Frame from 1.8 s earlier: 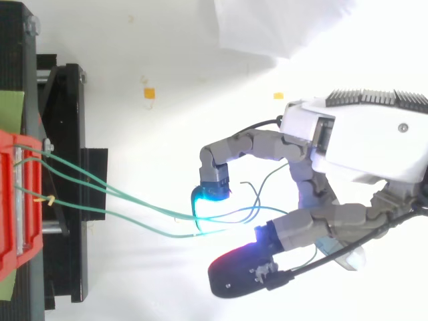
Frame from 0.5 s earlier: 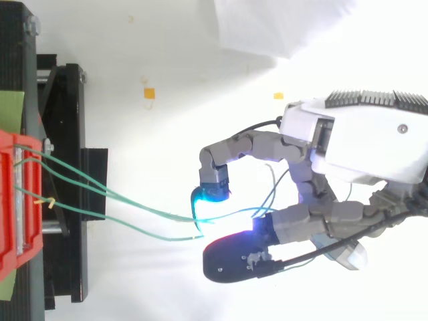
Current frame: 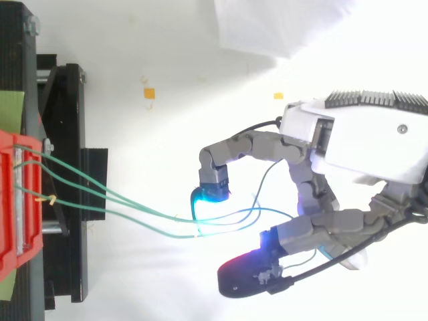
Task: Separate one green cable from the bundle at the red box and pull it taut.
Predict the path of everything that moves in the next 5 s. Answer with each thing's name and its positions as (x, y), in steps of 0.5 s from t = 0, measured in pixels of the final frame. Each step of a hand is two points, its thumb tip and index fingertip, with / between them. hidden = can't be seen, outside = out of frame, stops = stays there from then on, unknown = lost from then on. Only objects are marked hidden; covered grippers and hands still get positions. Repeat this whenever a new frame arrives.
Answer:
green cable: (156, 214) (156, 213) (158, 212) (159, 212) (160, 213) (160, 213) (158, 212) (156, 211) (157, 223) (140, 211) (123, 191)
green cable: (151, 228) (150, 228) (156, 230) (160, 233) (160, 234) (160, 235) (142, 239) (123, 244) (87, 245) (82, 241) (86, 237)
robot hand: (220, 272)/(208, 233) (196, 231)/(207, 231) (205, 249)/(208, 231) (207, 251)/(209, 232) (207, 250)/(209, 232) (207, 250)/(209, 232) (201, 238)/(207, 231) (196, 226)/(205, 230) (201, 238)/(204, 230) (212, 254)/(205, 231) (217, 258)/(205, 231)

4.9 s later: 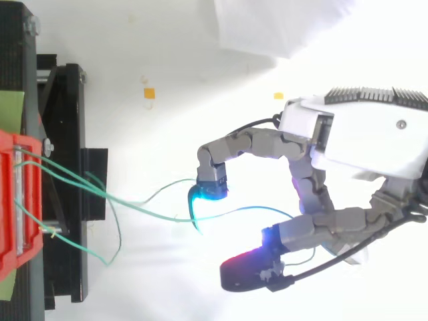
green cable: (124, 197) (118, 167) (90, 167) (87, 166) (91, 164) (95, 161) stops
green cable: (86, 237) (89, 233) (89, 233) (89, 233) (88, 233) (88, 233) (88, 230) (87, 225) (82, 217) (78, 210) (77, 206)
robot hand: (222, 266)/(205, 231) (199, 227)/(204, 230) (202, 238)/(204, 230) (201, 236)/(204, 230) (198, 229)/(204, 230) (195, 221)/(204, 230) (199, 232)/(205, 230) (202, 239)/(205, 230) (199, 234)/(205, 230) (198, 231)/(204, 230) (201, 239)/(204, 231)

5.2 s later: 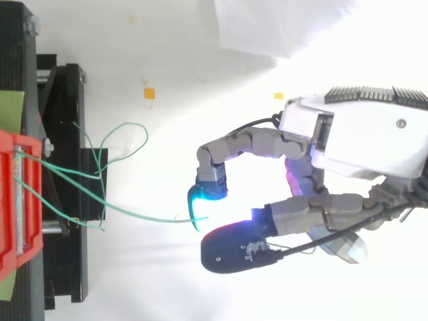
robot hand: (202, 241)/(203, 231) (192, 210)/(202, 230) (201, 236)/(204, 231) (200, 235)/(204, 230) (196, 226)/(203, 230) (198, 231)/(204, 229) (200, 238)/(204, 229) (201, 240)/(204, 228) (201, 239)/(205, 228) (204, 240)/(208, 229) (220, 237)/(225, 228)

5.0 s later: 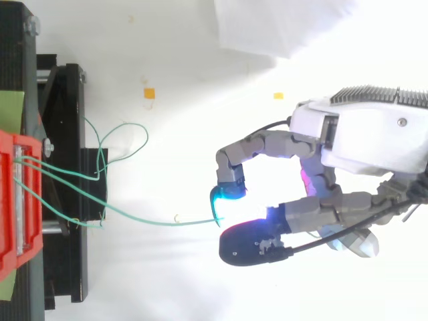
green cable: (159, 223) (169, 213) (175, 204) (175, 205) (163, 219) (173, 224) (197, 229) (202, 231) (204, 228) stops
green cable: (96, 162) (96, 164) (97, 169) (97, 168) (96, 165) (97, 172) (103, 189) (103, 191) (99, 182) (104, 189) (102, 186)
green cable: (78, 203) (77, 205) (78, 209) (78, 209) (77, 207) (77, 213) (79, 227) (82, 232) (82, 228) stops
robot hand: (220, 237)/(225, 228) (235, 235)/(240, 227) (248, 230)/(253, 223) (248, 228)/(253, 221) (221, 243)/(224, 232) (243, 257)/(240, 247) (300, 272)/(288, 261) (309, 273)/(293, 261) (307, 269)/(290, 258) stops

